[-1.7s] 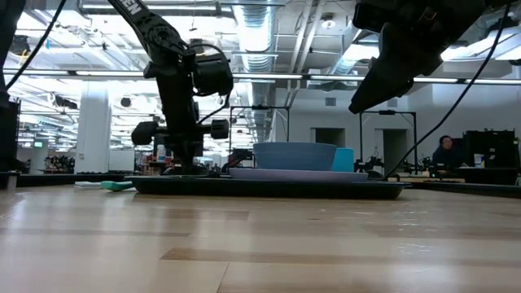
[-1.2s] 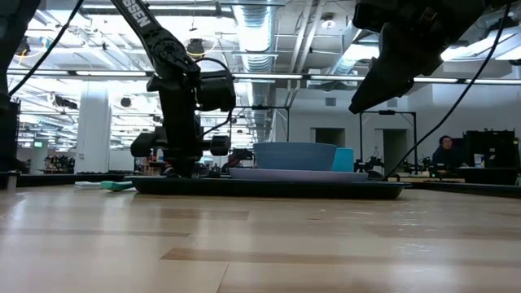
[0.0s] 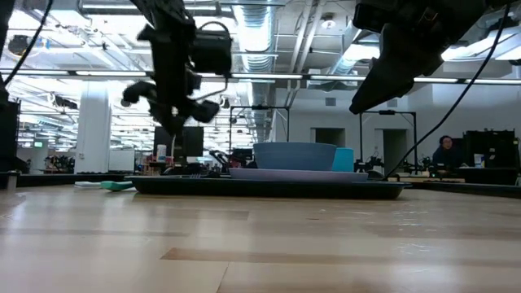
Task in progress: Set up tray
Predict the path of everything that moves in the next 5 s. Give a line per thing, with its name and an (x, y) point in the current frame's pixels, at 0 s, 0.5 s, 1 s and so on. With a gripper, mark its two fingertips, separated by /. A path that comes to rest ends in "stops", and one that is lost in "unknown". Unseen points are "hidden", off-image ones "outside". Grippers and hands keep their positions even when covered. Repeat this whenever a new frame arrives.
robot's left gripper: (173, 135)/(178, 137) (139, 134)/(144, 136) (142, 165)/(147, 167) (142, 170)/(147, 171) (141, 169)/(148, 171) (140, 168)/(149, 171) (142, 167)/(148, 169) (138, 173)/(143, 174) stops

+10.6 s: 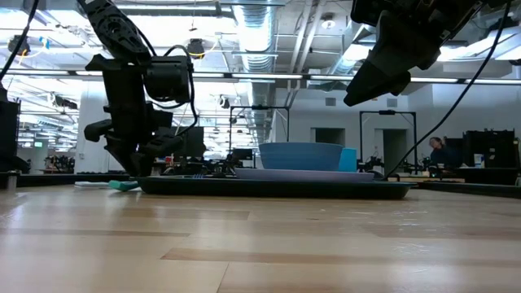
green-handled spoon: (133, 183) (133, 183) (133, 183) (137, 183) (125, 182) (125, 182) (123, 182) (122, 182) (121, 182) (125, 181) (150, 161)
robot's left gripper: (136, 178)/(145, 181) (136, 178)/(145, 181) (138, 176)/(146, 180) (144, 177)/(153, 180) (129, 177)/(137, 182) (133, 182)/(139, 184) (132, 184)/(138, 186) (134, 184)/(136, 185) (132, 184)/(135, 185) (134, 181)/(136, 182) (154, 160)/(157, 161)

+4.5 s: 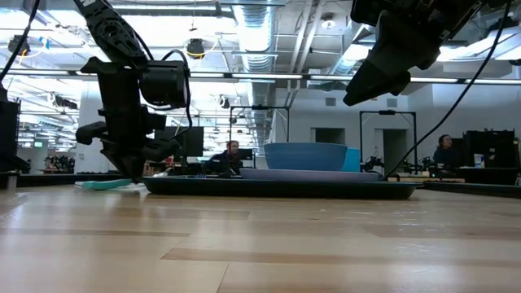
green-handled spoon: (125, 181) (150, 161) (184, 139) (208, 160) (205, 169) (204, 170) (204, 170) (205, 175) (206, 180) stops
robot's left gripper: (134, 181)/(136, 182) (154, 160)/(157, 161) (191, 140)/(194, 139) (217, 155)/(221, 154) (209, 168)/(212, 167) (207, 168)/(210, 167) (206, 167)/(210, 166) (206, 171)/(209, 170) (208, 180)/(211, 180) stops

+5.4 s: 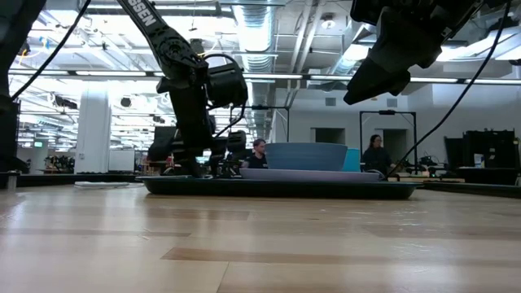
white plastic knife: (106, 185) (106, 185) (106, 185) (106, 185) (106, 185) (106, 185) (106, 185) (107, 185) (119, 175) (169, 140) (199, 154)
robot's left gripper: (203, 179)/(214, 178) (188, 143)/(198, 149) (133, 123)/(136, 129) (129, 140)/(131, 140) (104, 166)/(108, 167) (104, 167)/(115, 169) (92, 189)/(105, 194) (96, 193)/(100, 195) (101, 188)/(103, 189) (172, 134)/(175, 134) (231, 154)/(234, 153)

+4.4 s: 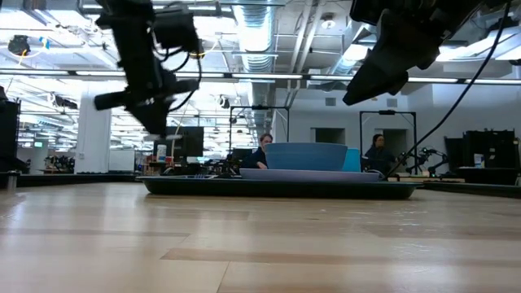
white plastic knife: (163, 138) (193, 151) (223, 165) (222, 177) stops
robot's left gripper: (158, 142)/(160, 141) (227, 147)/(230, 146) (228, 163)/(231, 162) (222, 175)/(225, 174) (222, 175)/(226, 174) (220, 175)/(229, 172) (228, 166)/(237, 163) (237, 37)/(243, 31) (159, 25)/(164, 21) (134, 62)/(130, 56) (106, 25)/(96, 18)
robot's right gripper: (350, 95)/(346, 103) (348, 96)/(345, 104) (349, 97)/(346, 105) (348, 96)/(345, 104) (348, 95)/(345, 103) (348, 95)/(345, 103) (344, 91)/(342, 100) (333, 8)/(330, 23) (410, 3)/(404, 16) (434, 35)/(423, 47) (416, 56)/(410, 65)

